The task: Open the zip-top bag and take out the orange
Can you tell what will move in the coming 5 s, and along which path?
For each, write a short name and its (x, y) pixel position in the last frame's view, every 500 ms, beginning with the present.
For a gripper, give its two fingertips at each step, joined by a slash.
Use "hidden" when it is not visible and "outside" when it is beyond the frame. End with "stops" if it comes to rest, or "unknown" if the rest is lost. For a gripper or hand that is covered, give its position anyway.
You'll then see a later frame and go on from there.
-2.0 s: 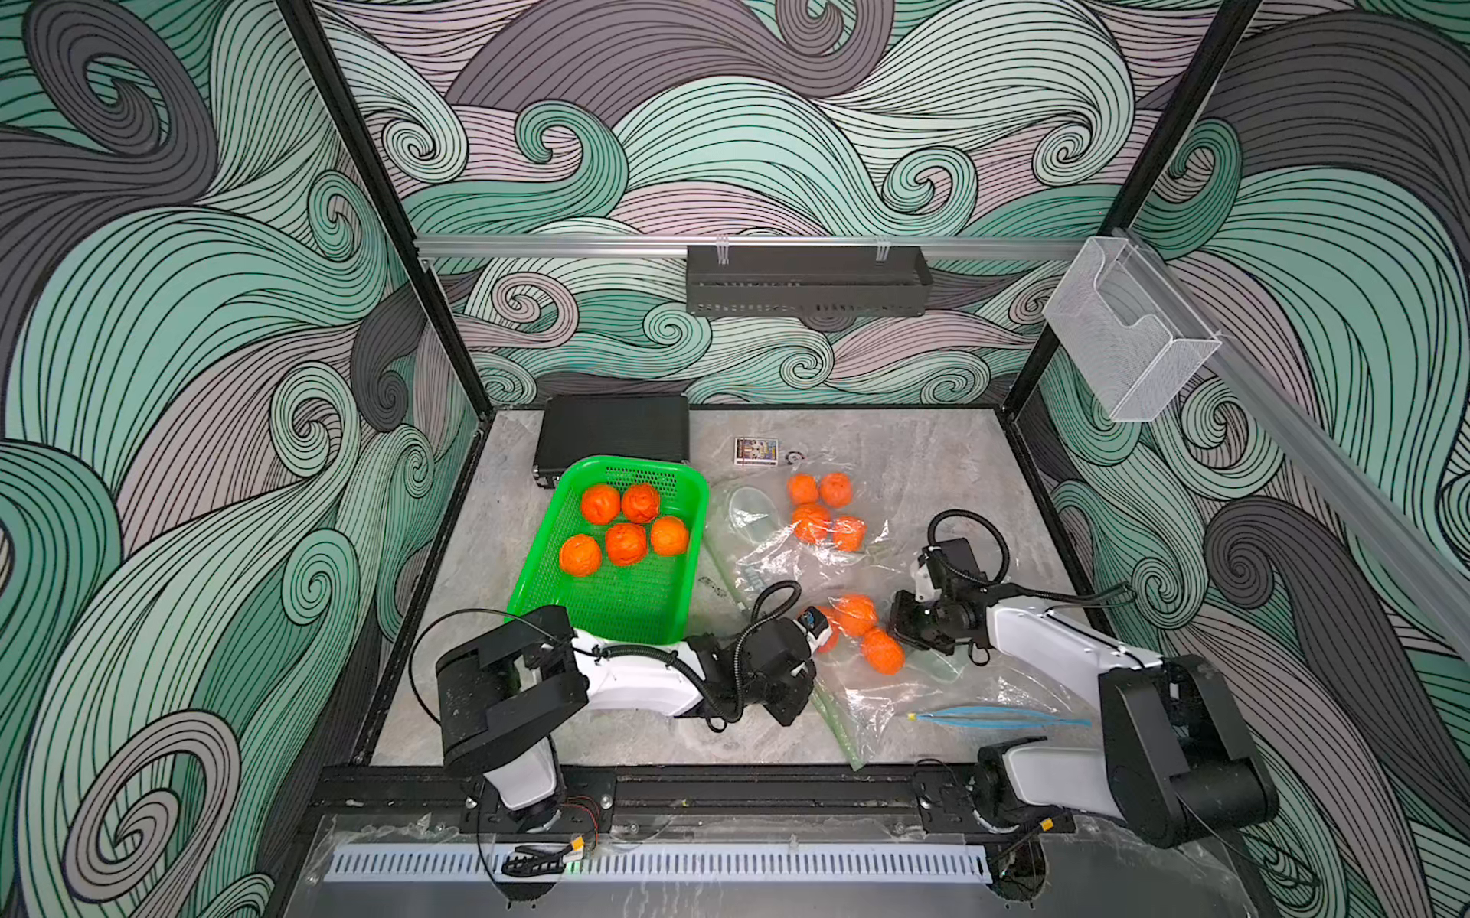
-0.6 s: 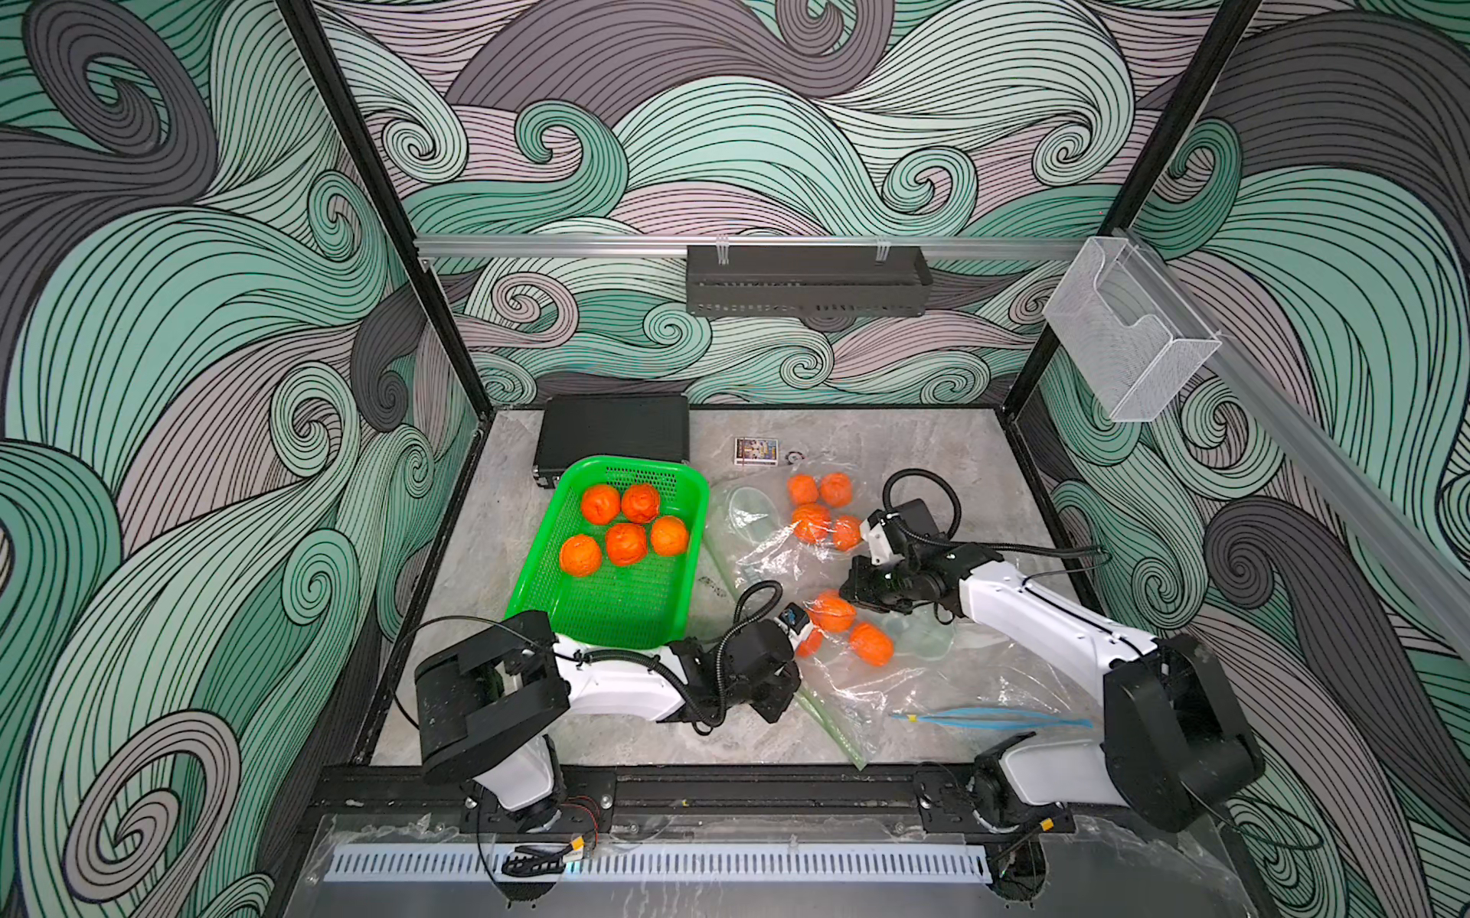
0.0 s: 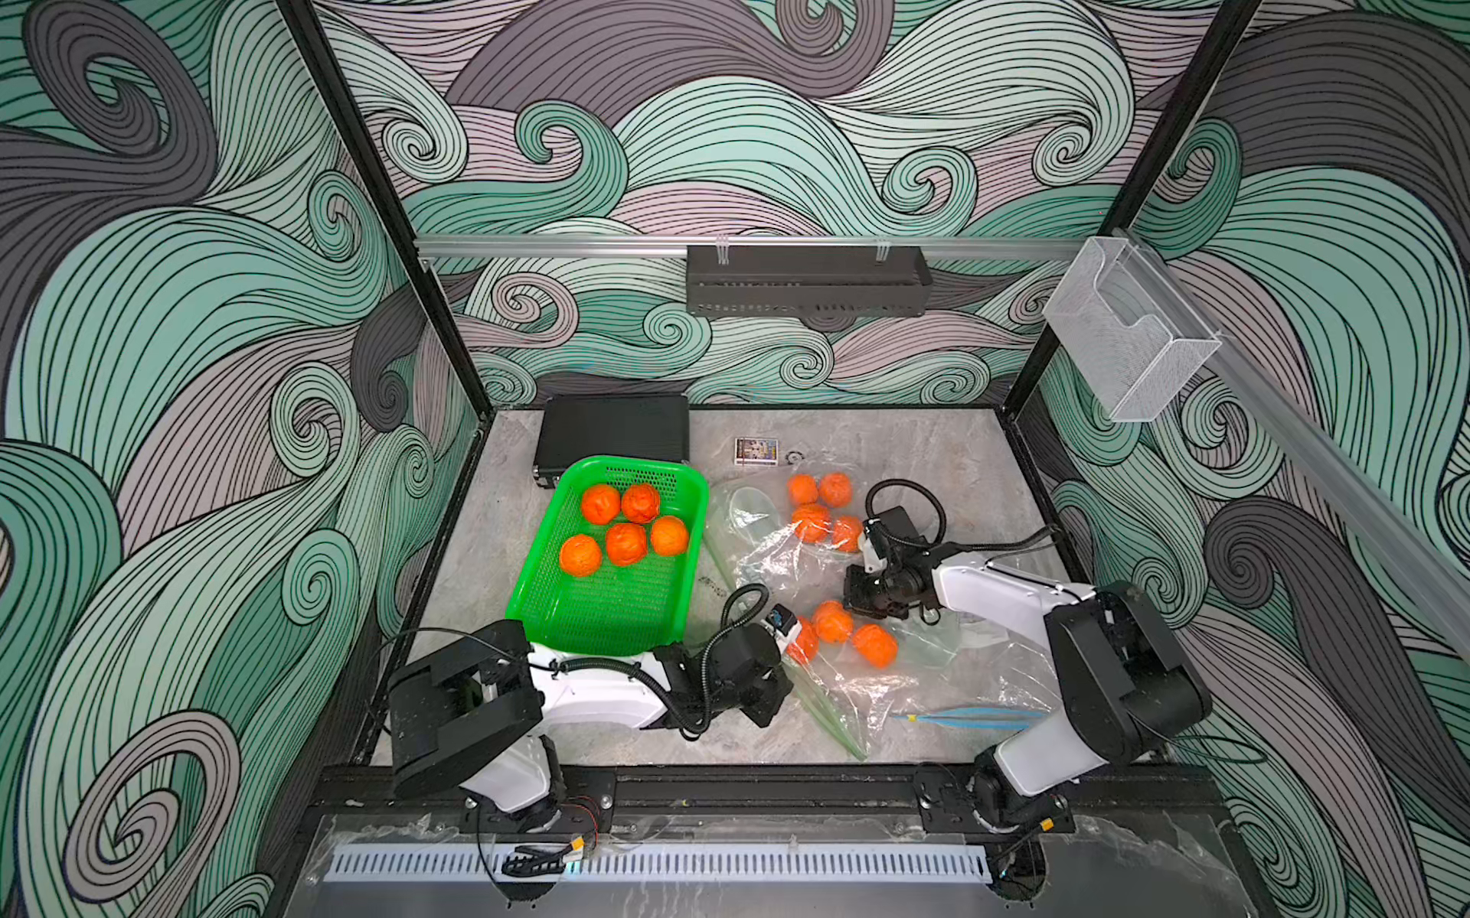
orange: (797, 643) (795, 643) (797, 643) (792, 633) (789, 631) (789, 630) (788, 629) (788, 629) (788, 625) (808, 646) (822, 662)
orange: (831, 622) (831, 624) (831, 624) (826, 621) (825, 620) (825, 620) (825, 620) (825, 620) (825, 620) (845, 634) (854, 640)
robot's left gripper: (775, 675)/(789, 686) (781, 674)/(805, 696) (791, 668)/(816, 695) (768, 650)/(804, 681) (786, 652)/(819, 686) (791, 663)/(820, 698) (761, 636)/(797, 662) (765, 644)/(802, 665) (765, 638)/(804, 659) (776, 632)/(813, 654) (805, 658)/(838, 688)

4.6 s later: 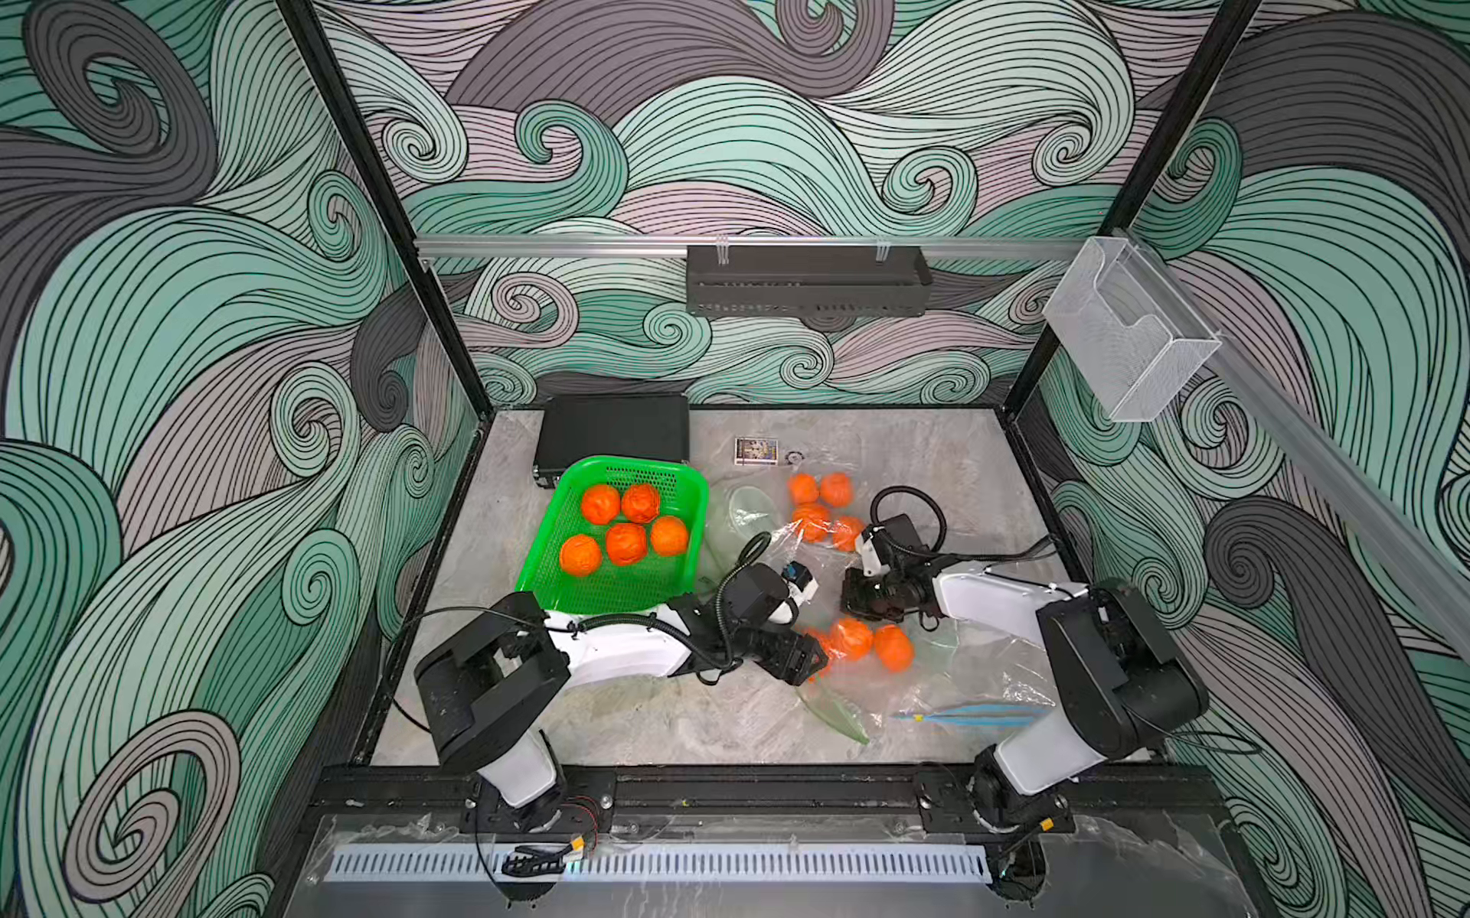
orange: (813, 652) (825, 665) (831, 674) (833, 675) (836, 675) (806, 670) (678, 571) hidden hidden hidden hidden
robot's left gripper: (791, 640)/(825, 664) (805, 659)/(837, 692) (791, 668)/(814, 707) (809, 657)/(837, 704) (821, 658)/(842, 687) (788, 653)/(812, 682) (655, 572)/(691, 579) (590, 583)/(625, 580) (572, 583)/(606, 577) (553, 579)/(586, 570) (553, 573)/(598, 559)

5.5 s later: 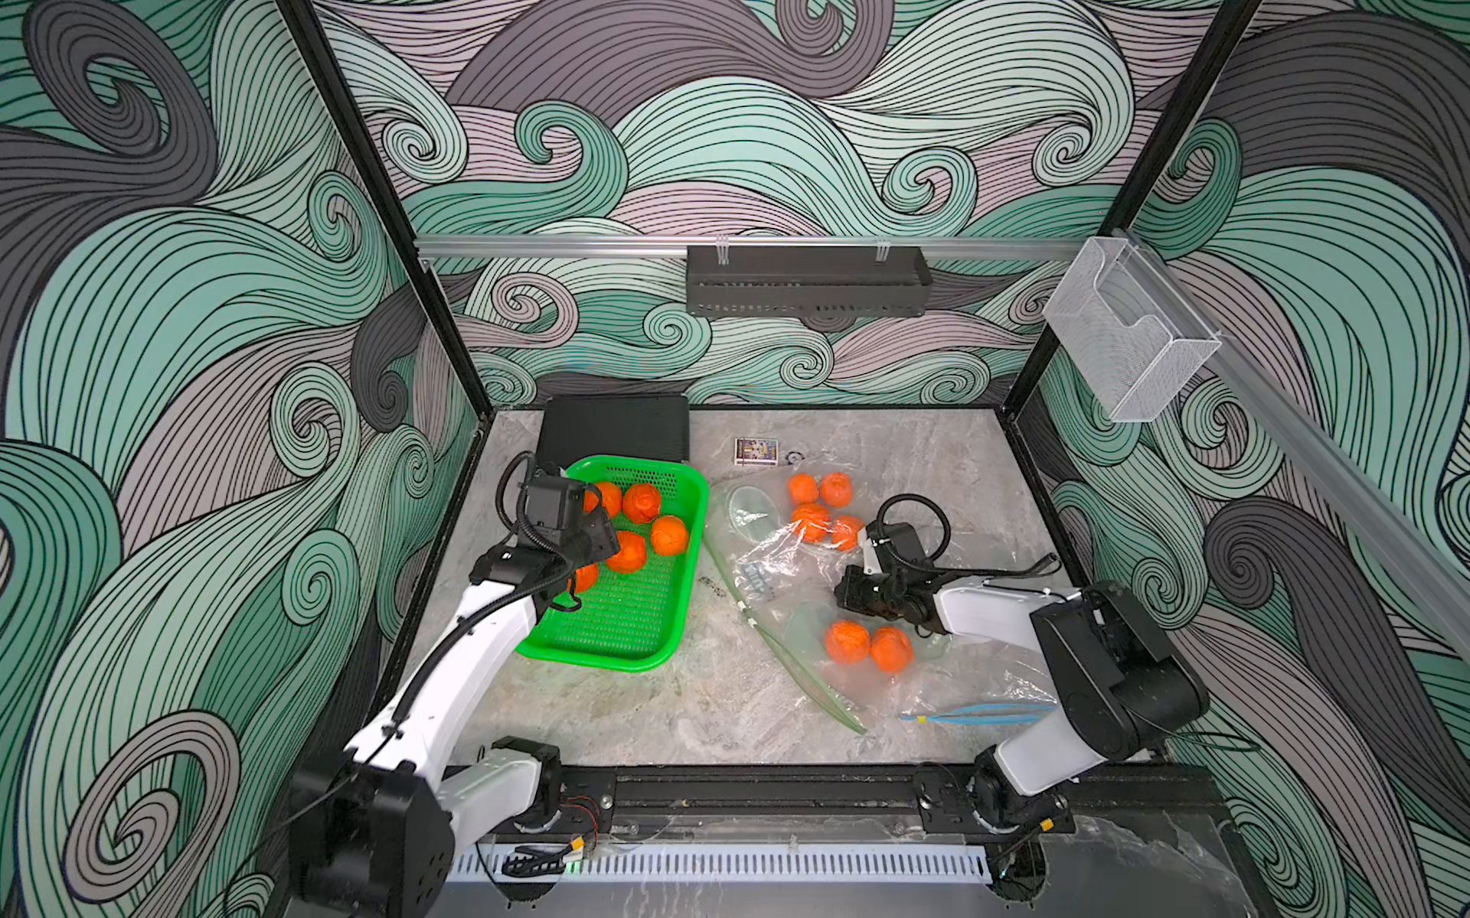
orange: (848, 643) (848, 643) (848, 643) (848, 643) (849, 643) (850, 644) (819, 647) (739, 601) hidden hidden hidden
robot's left gripper: (572, 540)/(612, 526) (742, 656)/(752, 662) (791, 670)/(798, 675) (803, 658)/(829, 678) (817, 634)/(856, 666) (830, 634)/(857, 657) (794, 648)/(821, 672) (724, 611)/(756, 632) (603, 586)/(639, 585) stops

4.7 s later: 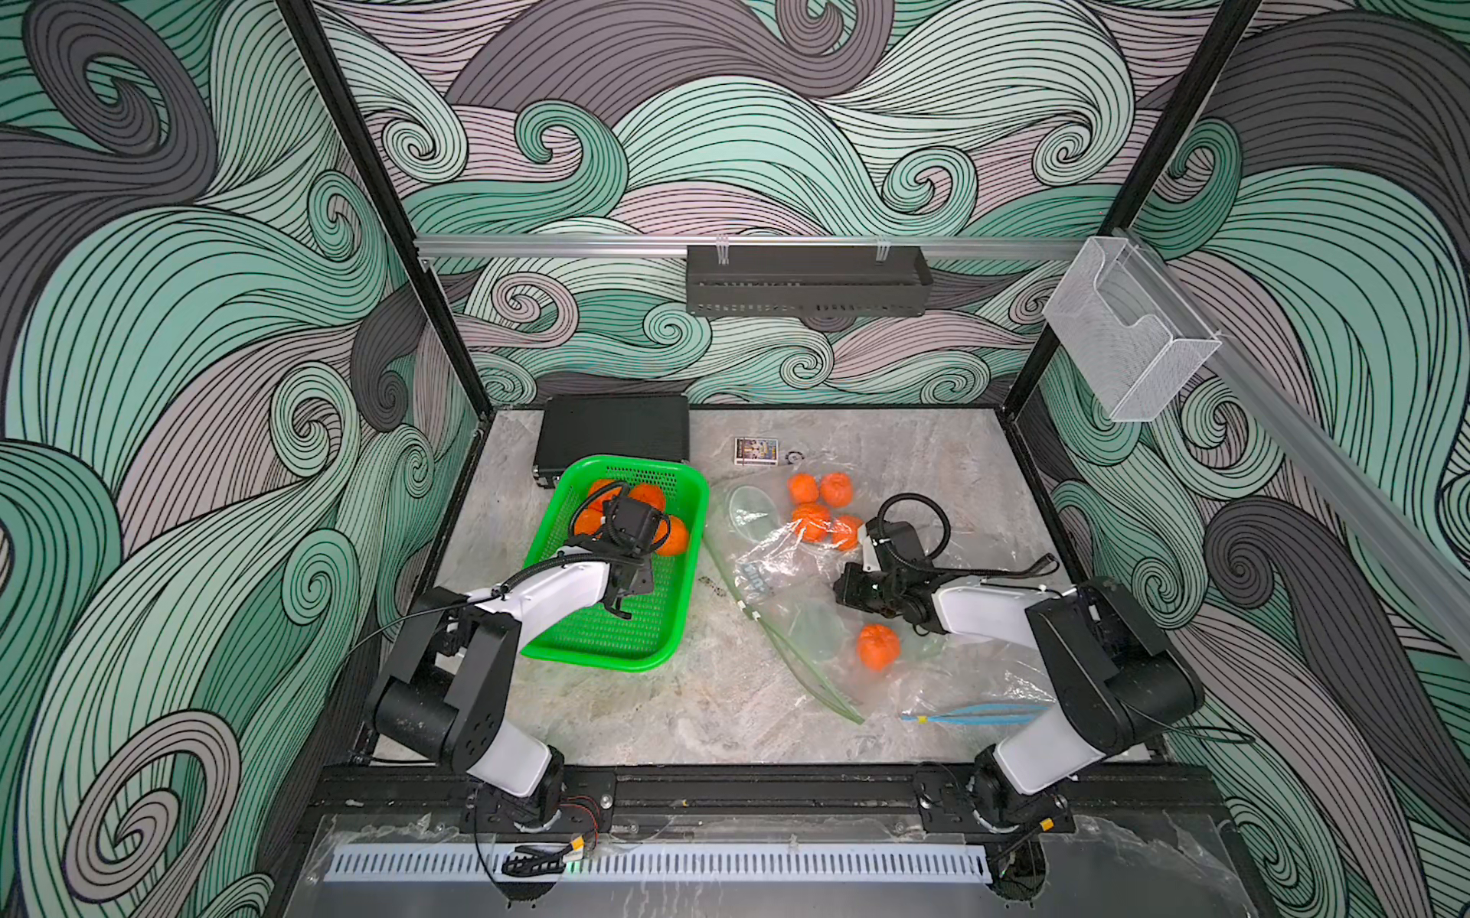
orange: (877, 647) (877, 647) (877, 647) (877, 647) (878, 647) (879, 647) (881, 647) (869, 652) (857, 659) (850, 663) (823, 672)
robot's left gripper: (602, 579)/(635, 574) (595, 578)/(637, 572) (642, 575)/(670, 572) (775, 663)/(776, 664) (815, 671)/(817, 673) (817, 675)/(836, 688) (818, 672)/(841, 689) (825, 659)/(856, 684) (825, 660)/(859, 687) (831, 666)/(851, 683) (807, 667)/(828, 684)
robot's right gripper: (835, 588)/(838, 589) (834, 587)/(838, 588) (835, 588)/(839, 589) (838, 589)/(841, 590) (839, 590)/(843, 591) (843, 593)/(850, 595) (898, 596)/(913, 600) (885, 627)/(888, 628) (858, 639)/(860, 640) stops

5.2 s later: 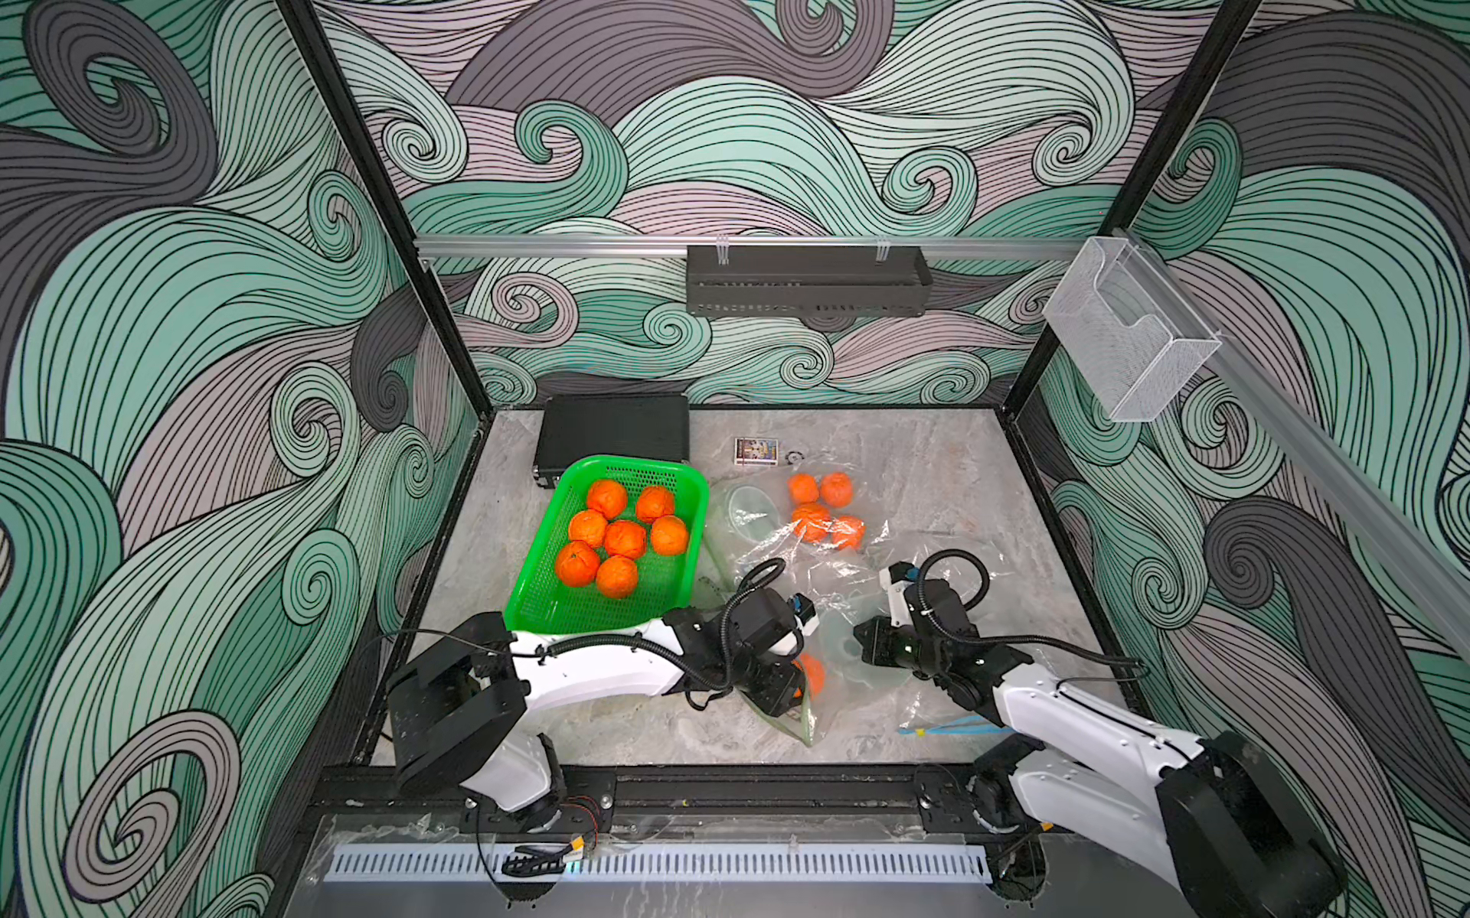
orange: (806, 677) (793, 685) (755, 686) (702, 633) (664, 578) hidden hidden hidden (661, 560) stops
robot's left gripper: (783, 680)/(804, 698) (769, 687)/(790, 704) (738, 681)/(760, 699) (679, 648)/(705, 661) (636, 591)/(664, 591) (641, 596)/(667, 594) (643, 582)/(673, 580) (649, 565)/(679, 562) (644, 562)/(685, 558) (641, 546)/(683, 542) (621, 583)/(662, 584)

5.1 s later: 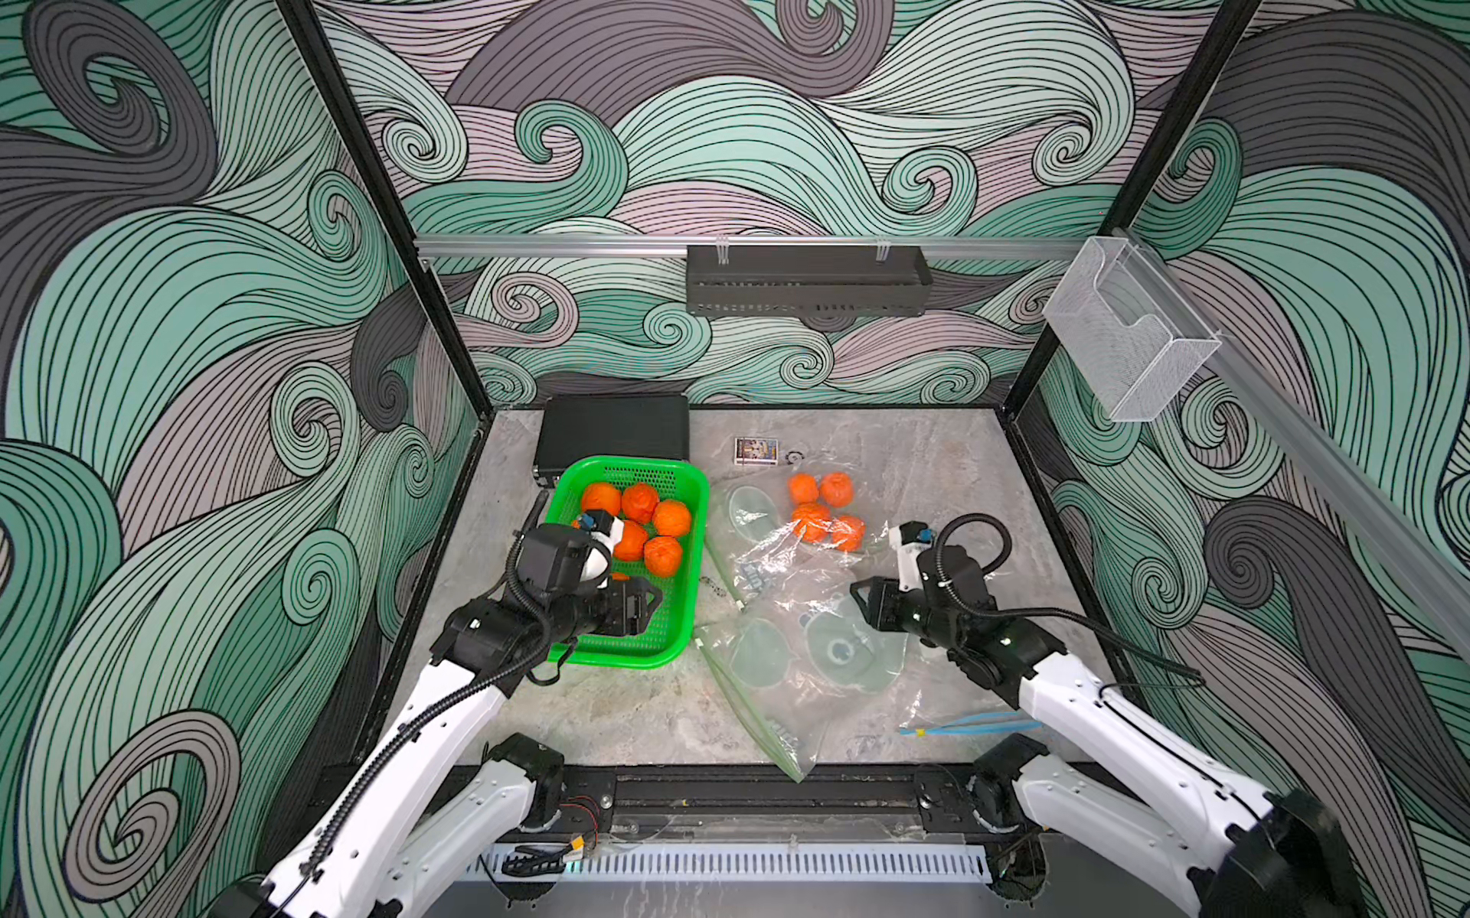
clear zip bag of oranges: (792, 523) (792, 523) (792, 523) (788, 514) (786, 506) (788, 502) (791, 500) (797, 493) (821, 470) (845, 448) (840, 453)
robot's left gripper: (619, 593)/(660, 595) (620, 595)/(659, 599) (619, 594)/(658, 598) (619, 594)/(657, 598) (618, 594)/(657, 599) (616, 594)/(656, 599) (616, 594)/(655, 598) (616, 594)/(656, 598) (616, 594)/(656, 599) (689, 612)/(713, 620) (755, 665)/(772, 672)
robot's right gripper: (851, 588)/(871, 590) (845, 533)/(879, 538) (816, 565)/(849, 568) (798, 543)/(831, 551) (801, 508)/(835, 517) (733, 545)/(767, 534) (728, 567)/(755, 549) (747, 547)/(749, 546) (775, 479)/(777, 478) (824, 436)/(826, 436) (851, 421)/(853, 421)

